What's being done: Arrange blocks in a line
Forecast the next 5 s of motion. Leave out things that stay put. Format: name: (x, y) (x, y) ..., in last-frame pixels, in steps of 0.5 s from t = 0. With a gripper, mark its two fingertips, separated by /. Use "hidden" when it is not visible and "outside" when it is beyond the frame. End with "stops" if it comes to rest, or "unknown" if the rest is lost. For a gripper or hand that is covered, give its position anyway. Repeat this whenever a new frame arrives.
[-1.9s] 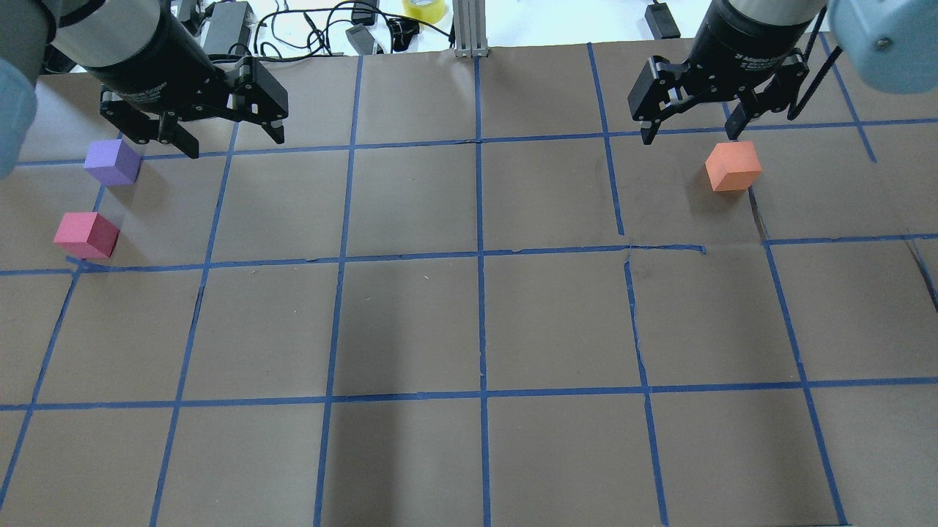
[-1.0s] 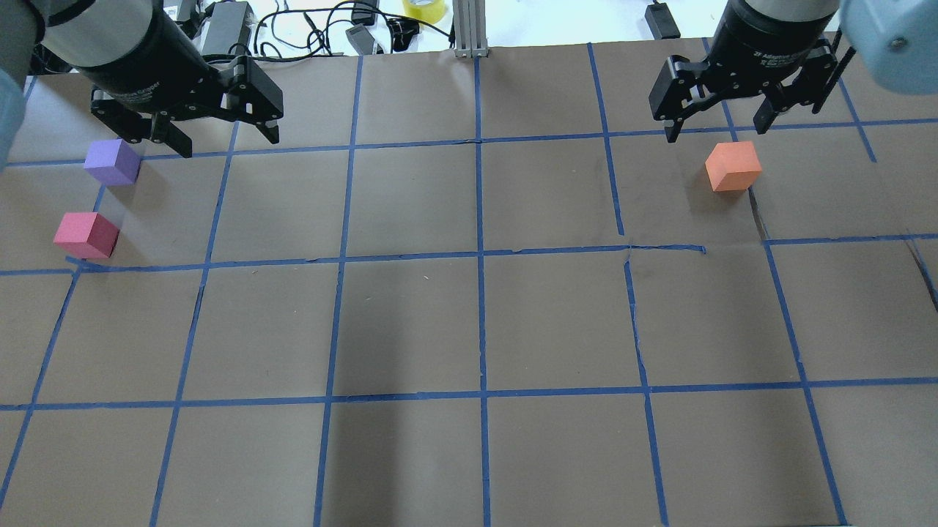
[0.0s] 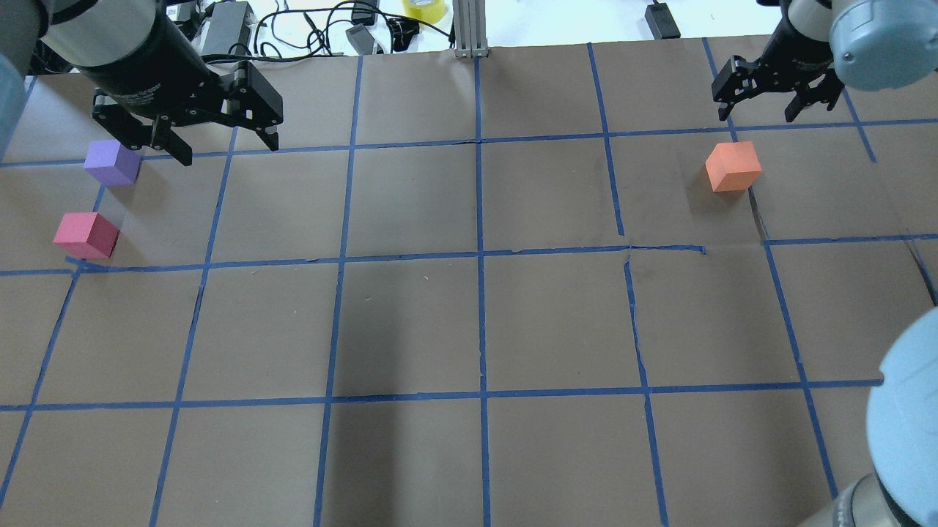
orange block: (733, 167) (733, 167) (733, 167) (722, 165) (671, 158) (605, 162) (497, 198) (464, 210) stops
robot's left gripper: (195, 159)/(273, 144) (194, 160)/(273, 146) (189, 155)/(270, 140) (194, 161)/(274, 146) (195, 162)/(275, 147) (197, 161)/(277, 146) (196, 157)/(275, 142) (195, 157)/(275, 143) (197, 158)/(277, 143) (196, 161)/(275, 147) (239, 133)/(309, 120)
robot's right gripper: (727, 113)/(789, 114) (709, 136)/(759, 136) (711, 154)/(761, 154) (716, 159)/(753, 159) (695, 152)/(726, 153) (579, 148)/(611, 151) (483, 189)/(513, 194) (451, 201)/(481, 205) (449, 204)/(480, 208) (456, 180)/(508, 184) (566, 124)/(628, 127)

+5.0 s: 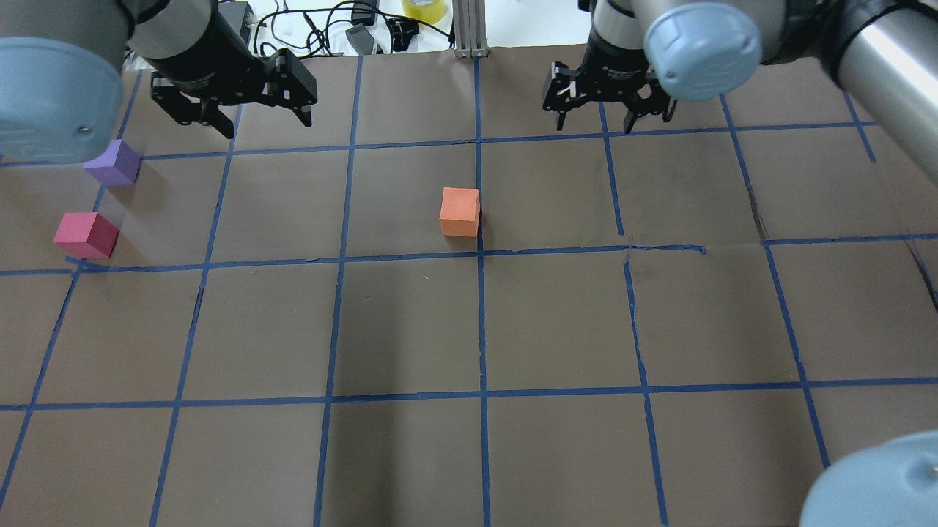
orange block: (460, 212) (460, 212) (460, 212) (460, 212) (460, 212) (457, 211) (412, 184) (296, 154) (130, 161) (56, 171) (54, 168)
robot's left gripper: (239, 133)/(309, 120) (364, 142)/(422, 134) (430, 176)/(481, 172) (439, 191)/(488, 191) (436, 205)/(485, 206) (439, 214)/(471, 215) (419, 190)/(448, 187) (284, 157)/(313, 147) (116, 166)/(149, 158) (33, 179)/(66, 174) (40, 175)/(70, 169)
robot's right gripper: (566, 124)/(628, 127) (687, 102)/(761, 103) (684, 115)/(766, 106) (655, 130)/(737, 118) (649, 134)/(724, 125) (643, 140)/(716, 132) stops

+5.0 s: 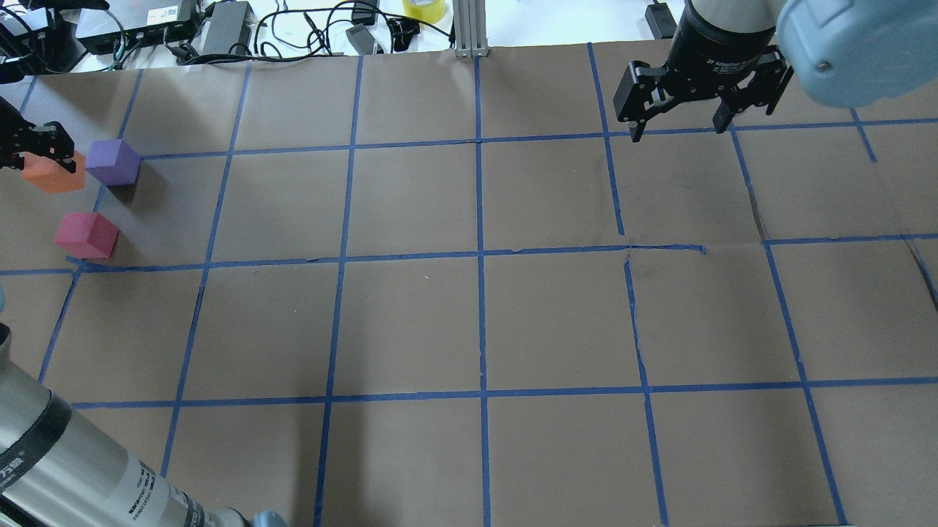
orange block: (54, 168) (73, 179) (79, 185) (85, 190) (88, 193) (91, 195) (96, 199) stops
robot's left gripper: (40, 175)/(70, 169) (61, 184)/(89, 179) (69, 191)/(96, 187) (73, 195)/(100, 192) (76, 196)/(102, 194) (79, 198)/(105, 196) (85, 202)/(111, 201) (88, 206)/(113, 204) (87, 204)/(113, 203) (87, 204)/(113, 203) (79, 202)/(119, 201)

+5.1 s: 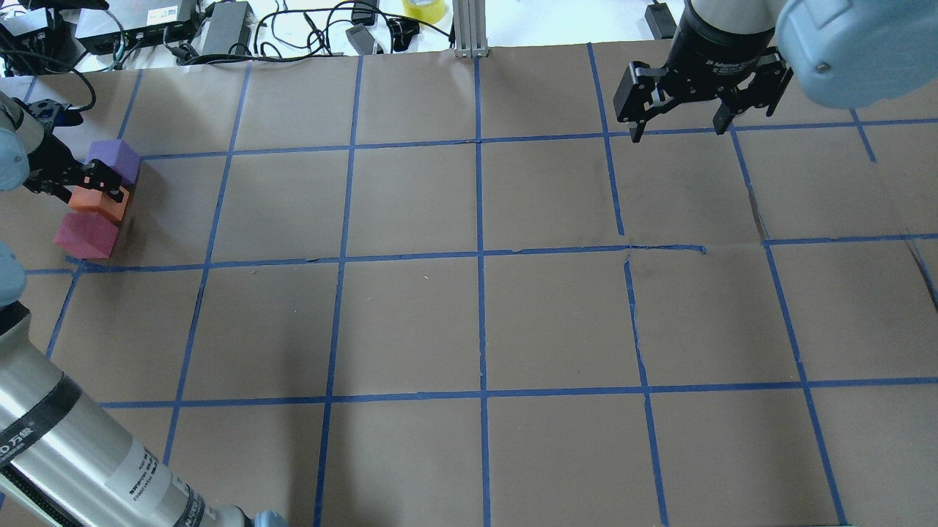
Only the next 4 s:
robot's left gripper: (73, 200)/(119, 198) (59, 181)/(109, 179) (63, 143)/(124, 141) (151, 122)/(220, 118) (238, 128)/(311, 133) (240, 144)/(316, 140) (217, 159)/(298, 154) (204, 166)/(287, 159) (211, 167)/(292, 154)
robot's right gripper: (638, 135)/(715, 128) (638, 135)/(715, 128) (639, 136)/(715, 128) (639, 135)/(715, 128) (639, 135)/(715, 128) (639, 136)/(716, 128) (638, 137)/(715, 129) (639, 129)/(717, 125) (649, 118)/(728, 118)

